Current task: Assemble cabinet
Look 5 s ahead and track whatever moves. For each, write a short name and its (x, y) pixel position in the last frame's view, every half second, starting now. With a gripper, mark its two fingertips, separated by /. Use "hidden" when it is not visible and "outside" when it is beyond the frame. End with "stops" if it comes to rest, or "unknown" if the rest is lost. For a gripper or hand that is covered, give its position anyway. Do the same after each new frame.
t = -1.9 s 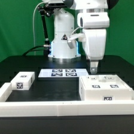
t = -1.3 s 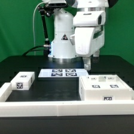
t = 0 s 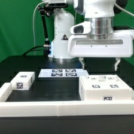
white cabinet body with doors: (105, 89) (105, 89) (105, 89) (105, 89) (105, 89) (105, 89) (105, 88) (106, 88) (106, 87) (106, 84) (105, 83)
gripper: (87, 70)/(112, 71) (89, 76)/(112, 75) (83, 80)/(107, 79) (81, 85)/(105, 84) (87, 87)/(110, 86) (85, 88)/(109, 86) (91, 87)/(102, 87) (96, 87)/(97, 87) (96, 85)/(96, 85) (97, 76)/(97, 76) (96, 71)/(96, 71)

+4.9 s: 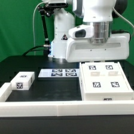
white cabinet body with doors: (105, 84) (102, 81) (103, 80) (102, 80) (101, 79) (101, 79) (100, 79) (101, 79) (101, 80) stops
gripper: (96, 73)/(96, 73) (95, 67)/(95, 67) (95, 63)/(95, 63) (96, 60)/(96, 60) (96, 54)/(96, 54) (96, 53)/(96, 53) (96, 52)/(97, 52) (96, 54)/(96, 54) (97, 53)/(97, 53) (88, 53)/(105, 52) (78, 56)/(105, 54)

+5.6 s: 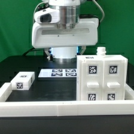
white rectangular cabinet top: (23, 81) (23, 81) (23, 81) (23, 81) (23, 81) (23, 81) (23, 81) (24, 81) (24, 81) (41, 62) (64, 45)
gripper: (52, 61)/(76, 59) (51, 61)/(75, 59) (24, 65)/(48, 64) (24, 66)/(48, 64) (12, 68)/(36, 67) (9, 74)/(32, 73) (11, 81)/(34, 80) (15, 81)/(31, 80) (15, 81)/(31, 80) (33, 57)/(51, 56) (57, 41)/(76, 41)

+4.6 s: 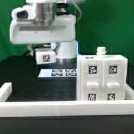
white cabinet body with doors: (102, 81) (102, 81) (102, 81) (102, 81) (102, 81) (102, 81) (103, 81) (104, 81) (104, 81) (104, 81) (106, 81)
white rectangular cabinet top: (46, 57) (68, 43) (89, 33) (109, 34) (105, 42) (105, 44) (106, 46) (106, 47) stops
gripper: (39, 52)/(56, 51) (57, 42)/(76, 42) (70, 33)/(90, 34) (94, 33)/(117, 34) (91, 41)/(113, 42) (90, 42)/(112, 42) (91, 46)/(112, 47) (93, 47)/(115, 47) (93, 47)/(115, 47) (92, 46)/(115, 47) (95, 45)/(116, 49)

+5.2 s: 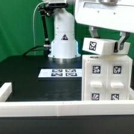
white rectangular cabinet top: (106, 46) (109, 46) (107, 47) stops
gripper: (97, 45)/(116, 49) (106, 43)/(114, 49) (112, 43)/(116, 50) (112, 40)/(119, 46) (111, 35)/(126, 40) (105, 32)/outside (104, 35)/outside (107, 38)/(129, 34) (115, 41)/(122, 35) (111, 47)/(121, 42) (111, 48)/(118, 44)

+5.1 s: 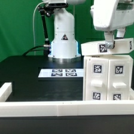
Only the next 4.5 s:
white cabinet body with doors: (107, 80) (108, 80) (108, 79) (110, 79) (110, 79) (111, 79) (111, 79) (109, 80) (106, 80) (106, 81)
white rectangular cabinet top: (108, 47) (110, 47) (112, 46) (113, 46) (113, 47) (114, 47) (114, 47) (111, 48) (108, 50) (107, 50)
gripper: (111, 48)/(118, 44) (110, 48)/(118, 45) (104, 46)/(124, 46) (100, 46)/(123, 47) (101, 45)/(122, 47) (105, 45)/(119, 47) (108, 45)/(114, 47) (114, 44)/(115, 47) (115, 45)/(117, 49) (116, 41)/(121, 44)

